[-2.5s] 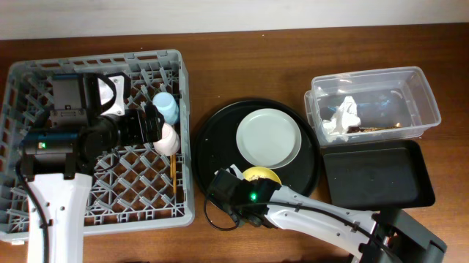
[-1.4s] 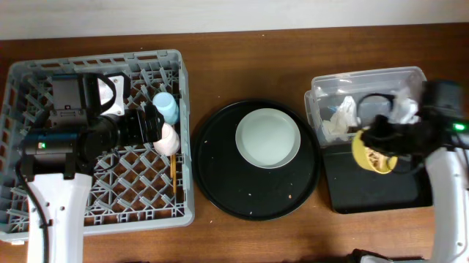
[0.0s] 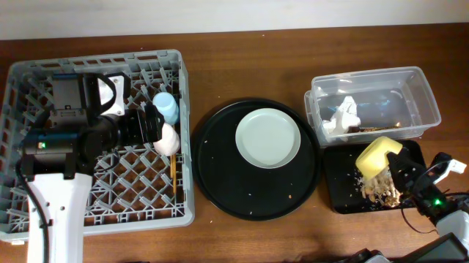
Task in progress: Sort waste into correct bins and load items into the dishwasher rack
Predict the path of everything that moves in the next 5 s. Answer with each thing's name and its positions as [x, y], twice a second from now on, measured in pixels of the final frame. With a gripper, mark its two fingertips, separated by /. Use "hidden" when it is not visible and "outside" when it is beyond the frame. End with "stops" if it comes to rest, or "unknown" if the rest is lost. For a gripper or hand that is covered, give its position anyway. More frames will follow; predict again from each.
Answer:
yellow bowl: [379, 157] [380, 155] [324, 166] [254, 180] [249, 191] [251, 189] stops
white plate: [268, 138] [268, 138] [268, 138] [268, 138] [268, 138] [268, 138] [268, 138] [268, 138] [268, 138] [255, 126] [188, 71]
robot's left gripper: [122, 125]/[162, 119] [122, 125]/[162, 119] [122, 125]/[162, 119] [122, 125]/[162, 119] [122, 125]/[162, 119] [138, 106]/[175, 103] [261, 115]/[293, 134] [293, 146]/[307, 157] [294, 155]/[300, 159] [295, 148]/[295, 148] [237, 64]/[237, 64]
robot's right gripper: [389, 155]/[389, 155] [393, 151]/[393, 151] [360, 114]/[360, 114] [238, 192]/[238, 192] [236, 183]/[262, 171] [368, 136]/[407, 154] [401, 143]/[434, 170] [392, 147]/[425, 172] [388, 151]/[420, 174] stops

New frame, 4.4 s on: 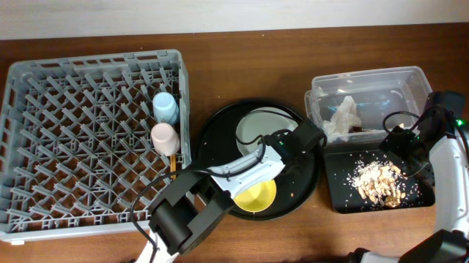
yellow bowl: [254, 189] [254, 189] [254, 189] [254, 189] [254, 189] [254, 189] [254, 189] [242, 173] [210, 147] [188, 161] [166, 165]
white plate: [268, 137] [202, 82] [150, 71] [135, 82] stops
robot's left gripper: [296, 154]/[296, 154] [269, 79]/[269, 79] [139, 57]/[139, 57] [133, 72]/[138, 65] [119, 81]/[135, 65] [244, 142]/[258, 149] [271, 193]/[280, 200] [266, 199]/[266, 199] [233, 156]/[233, 156] [197, 161]/[197, 161] [168, 161]/[168, 161]

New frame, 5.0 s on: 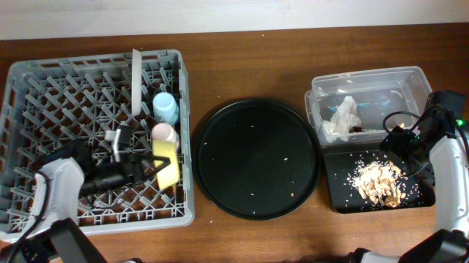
yellow bowl: [166, 165] [155, 174] [144, 183] stops
robot's left gripper: [168, 161]/[168, 161] [138, 161]/[139, 159] [111, 174]/[112, 157] [70, 161]/[95, 147] [123, 124]/[163, 121] [113, 125]/[155, 119] stops
robot's right gripper: [388, 151]/[420, 175] [388, 151]/[420, 175] [388, 151]/[420, 175] [388, 151]/[419, 175] [387, 151]/[419, 175] [364, 137]/[401, 155] [375, 167]/[425, 166] [353, 149]/[404, 143] [330, 158]/[369, 154] stops

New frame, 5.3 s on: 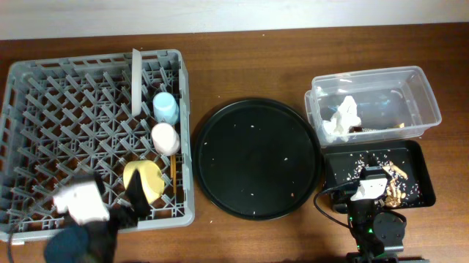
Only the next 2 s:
robot's left gripper: [90, 176]/[136, 168] [88, 160]/[133, 155] [117, 170]/[155, 165] stops

